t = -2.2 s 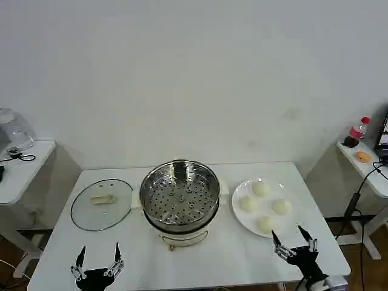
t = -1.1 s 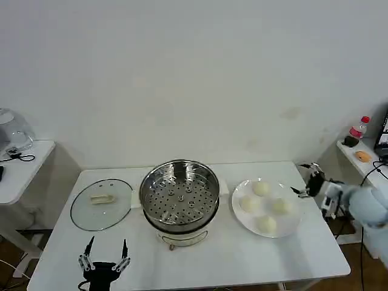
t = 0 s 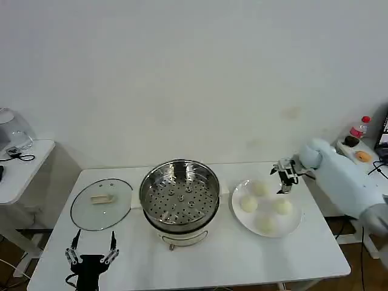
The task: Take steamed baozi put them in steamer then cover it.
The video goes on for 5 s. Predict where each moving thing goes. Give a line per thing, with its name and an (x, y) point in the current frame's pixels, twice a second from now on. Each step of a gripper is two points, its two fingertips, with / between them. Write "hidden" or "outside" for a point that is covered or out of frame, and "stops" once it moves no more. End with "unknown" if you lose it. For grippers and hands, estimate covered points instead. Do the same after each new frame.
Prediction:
white baozi: (261, 189) (261, 189) (262, 188) (262, 177) (244, 149) (206, 144) (183, 163) (179, 172) (176, 177) stops
robot's left gripper: (84, 227)/(113, 228) (82, 227)/(111, 228) (81, 226)/(111, 227) (82, 226)/(111, 227) (80, 223)/(109, 224) (74, 226)/(104, 226) (72, 228)/(103, 228) (70, 228)/(101, 228) (71, 227)/(102, 227) (79, 223)/(109, 224) (89, 216)/(118, 219)
robot's right gripper: (269, 195)/(264, 179) (265, 197)/(259, 182) (264, 196)/(259, 184) (265, 176)/(259, 163) (235, 145)/(228, 131) (195, 161)/(183, 149) (188, 175)/(174, 167) (183, 179)/(169, 173) (186, 178)/(168, 171) (198, 158)/(182, 145) (254, 170)/(242, 153)

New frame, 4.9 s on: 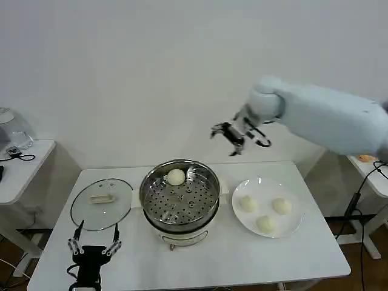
white baozi: (249, 204) (249, 204) (249, 204) (249, 204) (249, 204) (250, 200) (236, 184) (214, 161) (186, 165) (163, 184) (159, 193)
robot's left gripper: (89, 217)/(118, 220) (90, 214)/(119, 216) (89, 215)/(118, 217) (89, 216)/(117, 218) (88, 216)/(117, 218) (88, 216)/(117, 218) (90, 214)/(118, 217) (87, 212)/(116, 214) (81, 210)/(111, 211) (79, 207)/(110, 208) (79, 206)/(110, 208)
robot's right gripper: (245, 165)/(232, 149) (265, 191)/(257, 172) (256, 206)/(250, 188) (254, 212)/(249, 195) (251, 212)/(247, 198) (251, 208)/(248, 197) (248, 175)/(245, 163) (214, 159)/(210, 146) (174, 180)/(172, 166) (160, 197)/(159, 183) (158, 204)/(157, 185)

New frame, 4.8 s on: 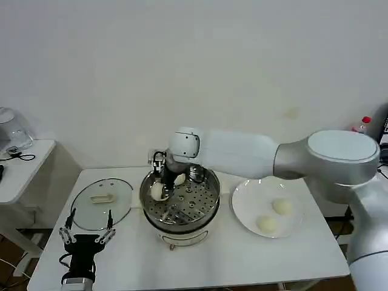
white baozi: (267, 224) (267, 224) (267, 224) (267, 224) (267, 224) (267, 224) (267, 224) (266, 224) (269, 201) (242, 169) (204, 174)
robot's left gripper: (79, 206)/(110, 207) (80, 206)/(111, 207) (87, 207)/(117, 210) (89, 208)/(118, 211) (87, 210)/(116, 212) (86, 211)/(115, 214) (85, 212)/(114, 214) (85, 212)/(114, 214) (84, 212)/(113, 214) (79, 214)/(109, 215) (73, 214)/(104, 215)
robot's right gripper: (158, 204)/(157, 186) (162, 197)/(160, 178) (207, 179)/(202, 159) (263, 191)/(257, 171) (277, 218)/(269, 198) (274, 232)/(267, 213) (269, 235)/(262, 218) (268, 233)/(263, 219) (269, 205)/(265, 192) (235, 173)/(229, 158) (196, 186)/(186, 173)

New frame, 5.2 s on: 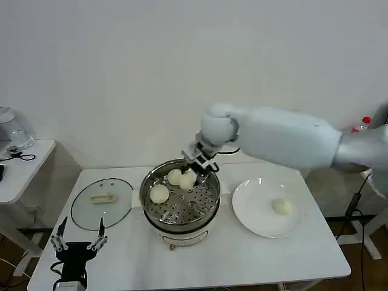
white baozi: (188, 180) (176, 201) (176, 206) stops
white baozi: (282, 206) (282, 206) (282, 206) (282, 206) (282, 206) (282, 206) (282, 206) (282, 206) (280, 200) (264, 172) (223, 158)
robot's left gripper: (70, 215)/(101, 215) (68, 214)/(99, 215) (68, 214)/(99, 215) (71, 212)/(101, 212) (78, 206)/(108, 208) (79, 207)/(108, 209) (77, 211)/(107, 213) (77, 212)/(106, 214) (77, 211)/(106, 213) (77, 210)/(107, 212) (76, 208)/(106, 209)
robot's right gripper: (188, 195)/(176, 183) (181, 212)/(168, 204) (185, 218)/(166, 208) (191, 195)/(174, 180) (249, 178)/(239, 159) (284, 198)/(277, 179) (286, 213)/(280, 196) (283, 216)/(278, 201) (283, 209)/(279, 196) (260, 172)/(256, 158) (214, 169)/(210, 154)

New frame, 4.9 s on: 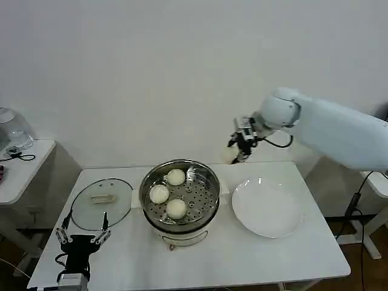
white baozi: (230, 155) (195, 171) (196, 182) (198, 189) stops
robot's left gripper: (76, 208)/(106, 210) (75, 207)/(105, 209) (74, 207)/(105, 209) (73, 207)/(104, 209) (74, 207)/(105, 208) (77, 205)/(107, 207) (80, 209)/(107, 214) (86, 212)/(103, 223) (94, 201)/(102, 214) (96, 190)/(102, 202) (99, 179)/(104, 191)
robot's right gripper: (223, 167)/(219, 151) (195, 183)/(193, 167) (195, 193)/(193, 179) (198, 201)/(194, 182) (194, 182)/(192, 163) (191, 152)/(198, 132) (228, 133)/(248, 118) (300, 174)/(327, 169) (333, 191)/(364, 190) (343, 197)/(375, 197) (348, 201)/(380, 202)

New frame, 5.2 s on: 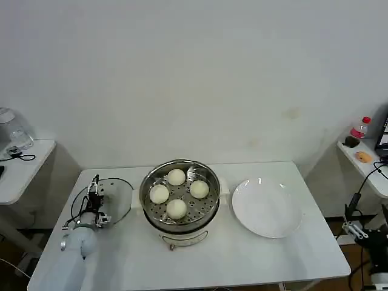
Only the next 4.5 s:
glass lid with cream handle: (102, 203) (94, 198) (85, 193) (102, 190) (120, 186) (137, 183) (157, 186) (176, 188) (180, 190) (180, 192)
robot's left gripper: (103, 182)/(103, 182) (100, 182)/(100, 182) (88, 178)/(88, 178) (83, 164)/(83, 164) (103, 160)/(103, 160) (144, 162)/(144, 162) (172, 165)/(172, 165) (183, 168)/(183, 168) (184, 164)/(186, 179) (184, 164)/(187, 179)
robot's right gripper: (350, 202)/(383, 203) (350, 201)/(383, 202) (346, 199)/(379, 199) (334, 200)/(365, 199) (316, 203)/(345, 201) (303, 208)/(329, 205) (296, 211)/(322, 207) (292, 212)/(318, 209) (290, 213)/(316, 209) (289, 213)/(314, 210)

